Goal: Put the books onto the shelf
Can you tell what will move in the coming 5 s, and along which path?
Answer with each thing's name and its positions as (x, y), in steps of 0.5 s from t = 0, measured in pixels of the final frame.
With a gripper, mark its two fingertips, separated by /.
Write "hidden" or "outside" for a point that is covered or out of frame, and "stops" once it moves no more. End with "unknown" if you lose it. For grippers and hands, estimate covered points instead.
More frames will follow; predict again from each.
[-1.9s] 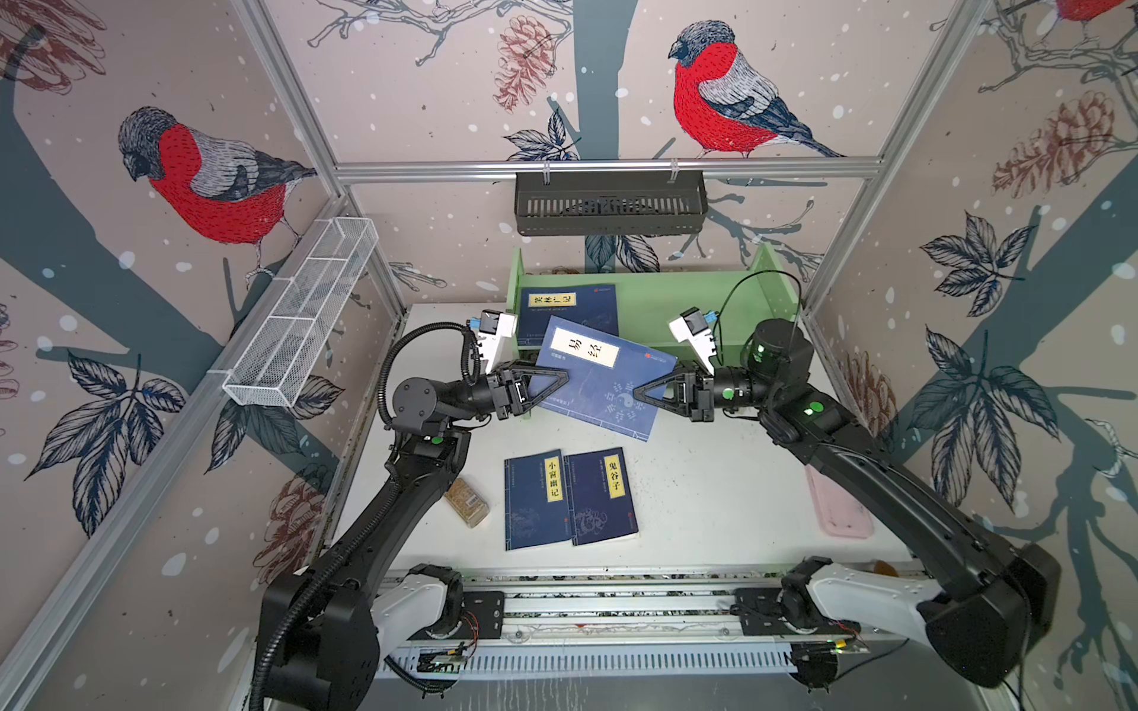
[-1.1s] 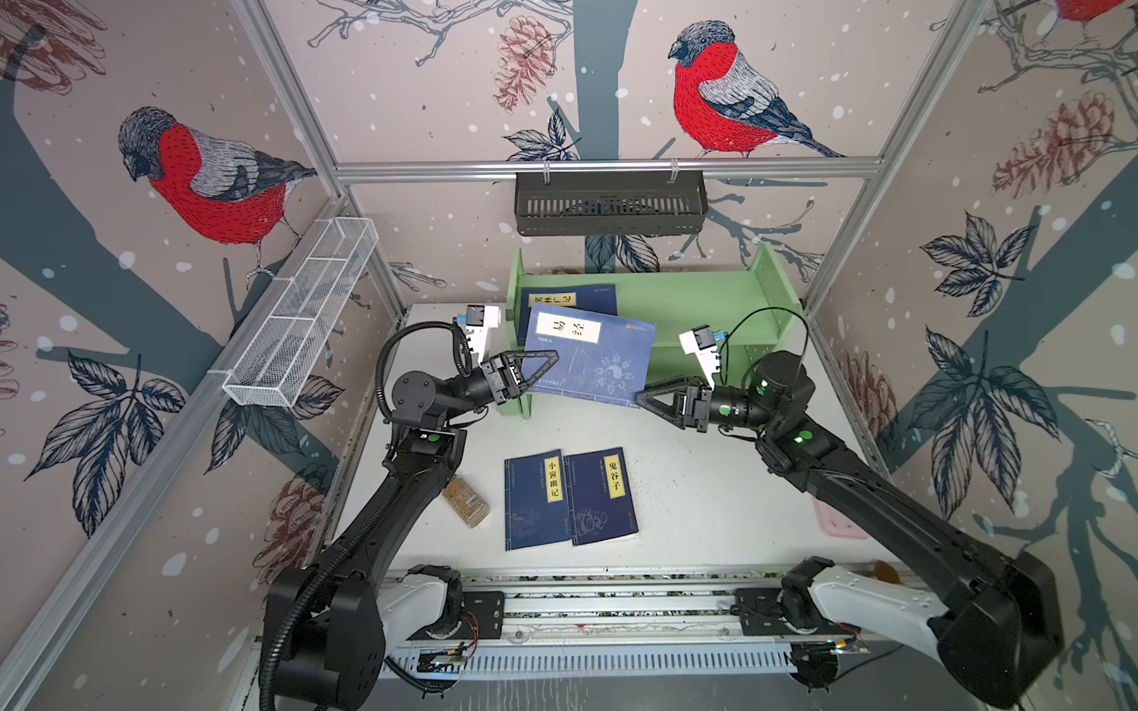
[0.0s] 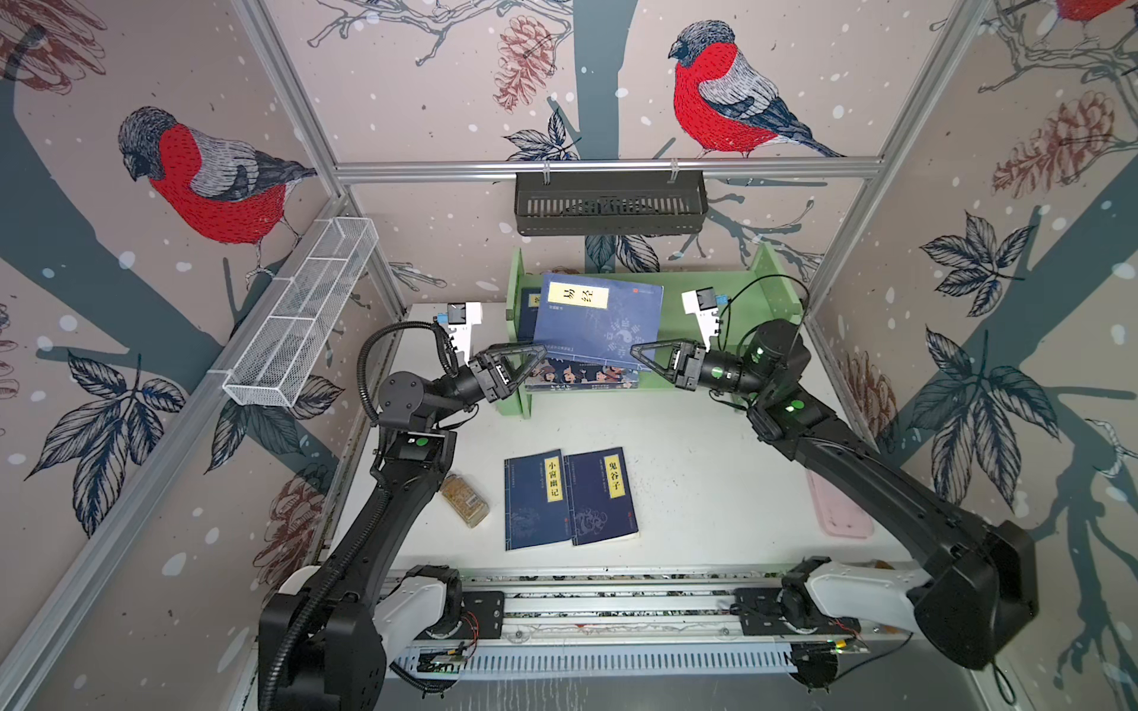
blue book with short title label: (597, 322) (594, 309) (588, 306) (584, 307) (588, 309) (589, 311) (589, 311) (587, 311) (583, 311) stops
robot's left gripper: (542, 344)/(544, 348) (515, 311)/(530, 318) (515, 320)/(530, 326) (518, 325)/(532, 333) (518, 329)/(531, 337) (518, 331)/(531, 340) (517, 335)/(533, 344) (517, 337)/(533, 345) (513, 333)/(531, 342) (493, 338)/(522, 347) (492, 352)/(521, 364)
robot's right gripper: (632, 349)/(633, 348) (629, 331)/(630, 332) (619, 322)/(620, 323) (615, 317)/(617, 320) (615, 315)/(627, 324) (628, 310)/(647, 319) (626, 316)/(646, 323) (621, 317)/(641, 322) (615, 317)/(635, 323) (611, 318)/(630, 324) (605, 316)/(624, 322)

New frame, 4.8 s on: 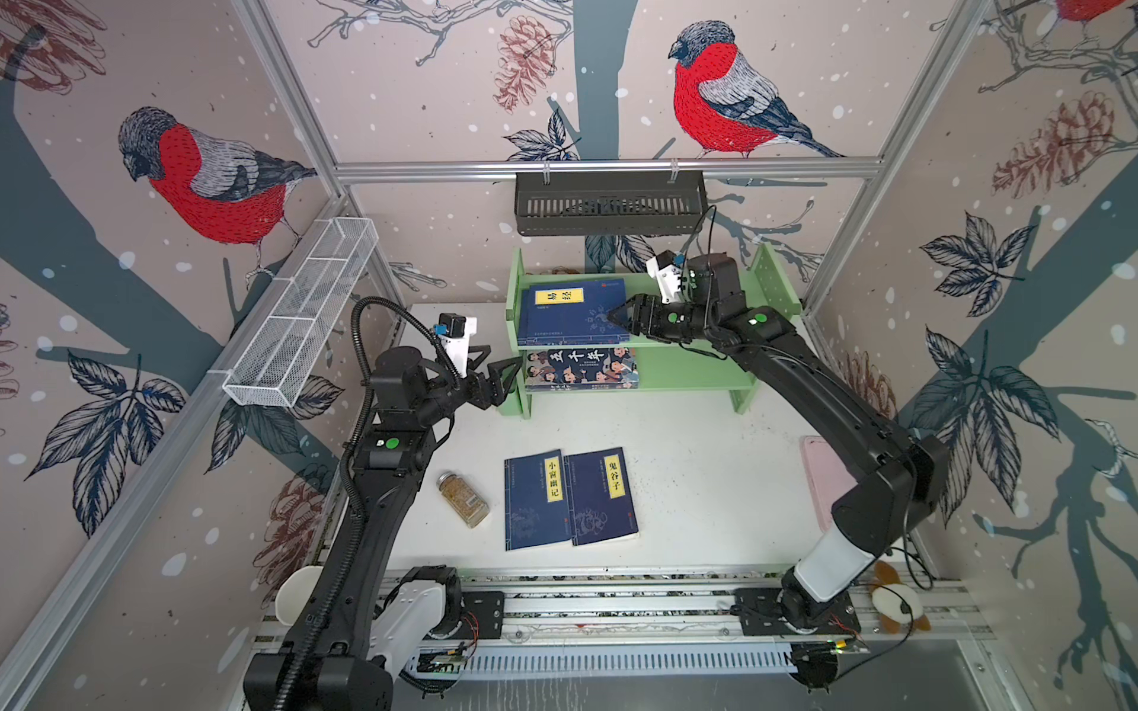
robot's left gripper: (491, 348)/(521, 359) (494, 349)/(521, 360) (494, 347)/(521, 359) (492, 353)/(519, 365) (494, 364)/(521, 377) (495, 370)/(522, 382) (495, 370)/(522, 382) (488, 366)/(517, 376) (507, 413)/(529, 409) (517, 431)/(534, 419) (518, 435)/(535, 422)
robot's right gripper: (608, 316)/(627, 322) (601, 314)/(621, 320) (607, 309)/(629, 314) (614, 298)/(634, 302) (607, 297)/(622, 299) (604, 298)/(616, 300) (608, 298)/(617, 300) (624, 293)/(637, 295) (638, 405)/(656, 401) (625, 491)/(646, 492) (618, 500)/(630, 500)

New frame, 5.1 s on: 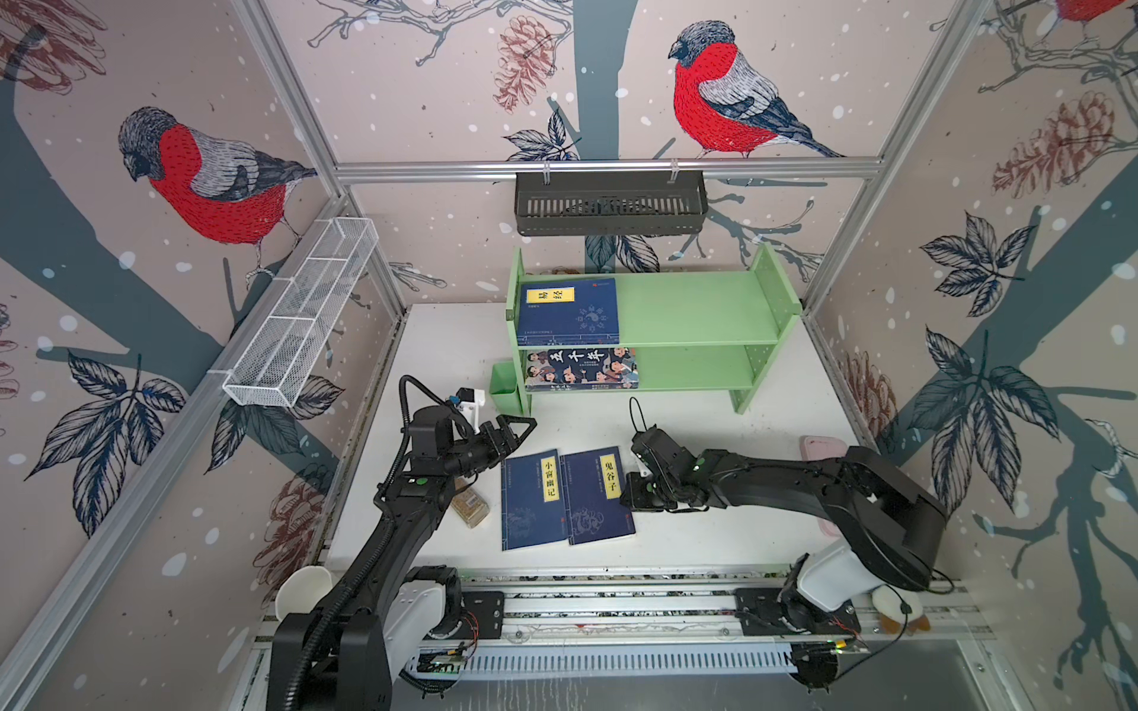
indigo book with yellow label: (596, 494) (606, 497) (608, 498) (608, 498) (608, 498) (608, 498) (610, 497) (613, 495) stops
robot's left gripper: (518, 436)/(535, 422) (526, 445)/(542, 431) (549, 467)/(566, 455) (549, 491)/(568, 477) (555, 496)/(574, 483) (565, 502)/(586, 492) (571, 508)/(592, 499) (582, 503)/(603, 497) (584, 498)/(606, 494) stops
robot's right gripper: (621, 501)/(628, 501) (645, 491)/(650, 492) (635, 481)/(655, 483) (634, 487)/(655, 488) (637, 492)/(658, 494) (630, 491)/(653, 492) (628, 490)/(652, 491) (635, 497)/(658, 499) (633, 498)/(653, 502) (636, 504)/(650, 507) (644, 509)/(645, 509)

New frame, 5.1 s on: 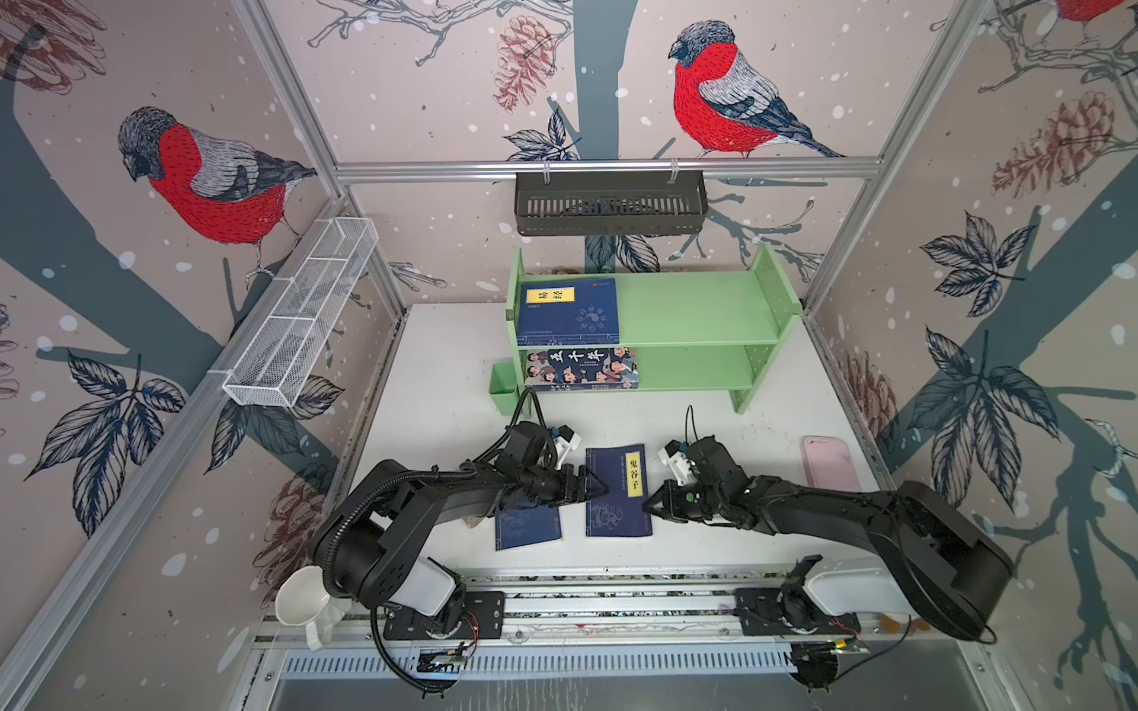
indigo book with yellow label: (619, 491) (624, 482) (622, 472) (618, 463) (618, 456) (618, 439) (621, 397) (618, 384) (615, 382) (610, 384) (603, 391)
robot's left gripper: (587, 496)/(609, 491) (583, 483)/(605, 479) (584, 484)/(603, 479) (601, 472)/(603, 470) (601, 463)/(602, 462) (605, 441)/(606, 441) (609, 397)/(609, 398) (604, 387)/(604, 387) (603, 385)/(603, 386) (597, 387)/(597, 387) (590, 394)/(589, 395)
robot's right gripper: (644, 508)/(646, 509) (650, 494)/(651, 494) (647, 486)/(648, 486) (645, 486)/(646, 486) (649, 473)/(660, 472) (669, 446)/(678, 440) (671, 436)/(671, 426) (658, 430)/(663, 424) (648, 420)/(650, 414) (644, 413)/(643, 413) (638, 422)/(637, 421)

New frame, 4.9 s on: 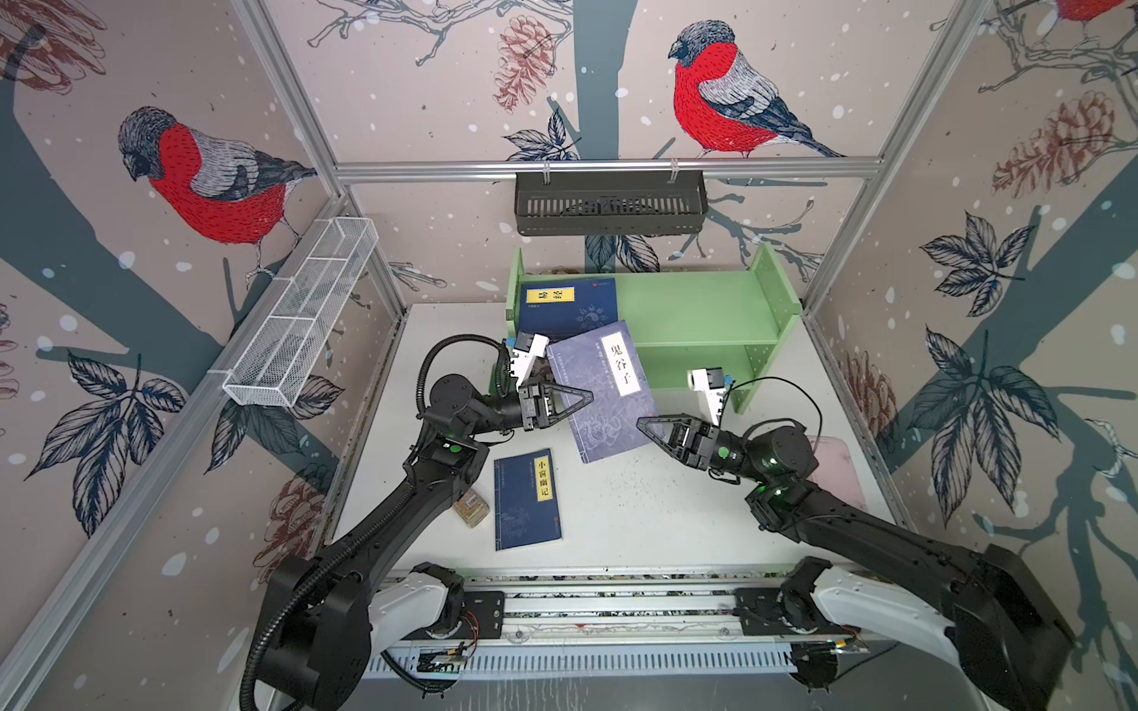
indigo book with yellow label: (605, 391) (597, 391) (597, 378) (596, 365) (595, 358) (593, 359) (592, 366) (600, 381) (604, 397) (599, 410) (599, 410)
robot's left gripper: (590, 394)/(590, 395) (588, 396)/(588, 396) (586, 388)/(586, 389) (583, 371)/(583, 371) (583, 364)/(583, 363) (582, 365)/(582, 364) (576, 376)/(576, 374) (555, 380)/(556, 393) (557, 391)/(556, 406) (560, 400)/(559, 402) (564, 411)/(563, 412)
robot's right gripper: (639, 421)/(638, 420) (631, 424)/(629, 424) (645, 416)/(637, 411) (658, 419)/(645, 412) (643, 405)/(633, 401) (632, 389)/(626, 387) (633, 384)/(632, 384) (651, 397)/(651, 395) (648, 415)/(647, 413) (643, 421)/(642, 419) (643, 422)/(640, 410)

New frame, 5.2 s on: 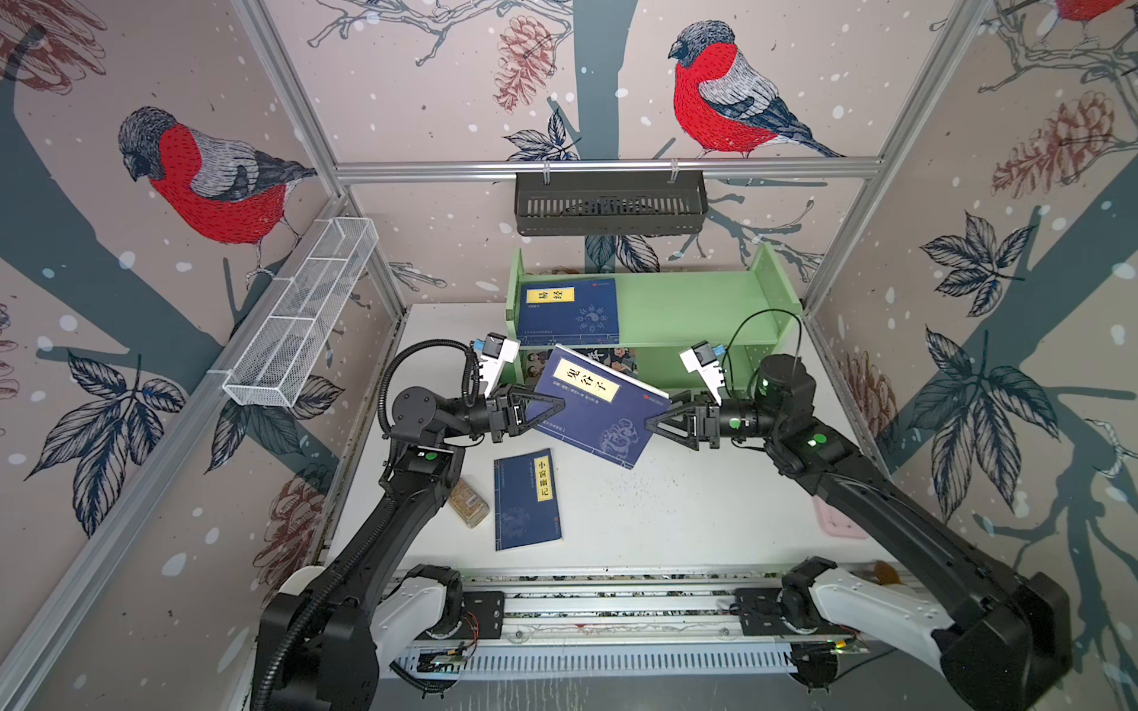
indigo book with yellow label: (599, 407) (588, 370) (584, 366) (581, 364) (577, 360) (592, 328) (599, 308) stops
robot's left gripper: (563, 401)/(563, 402) (555, 369)/(555, 369) (552, 367)/(551, 368) (549, 366)/(548, 365) (545, 363)/(544, 363) (528, 354)/(527, 354) (519, 345)/(523, 346) stops
robot's right gripper: (647, 423)/(646, 412) (651, 415)/(652, 406) (629, 396)/(632, 392) (622, 386)/(623, 384) (614, 382)/(614, 382) (628, 351)/(629, 350) (637, 320)/(637, 321) (626, 312)/(627, 312) stops

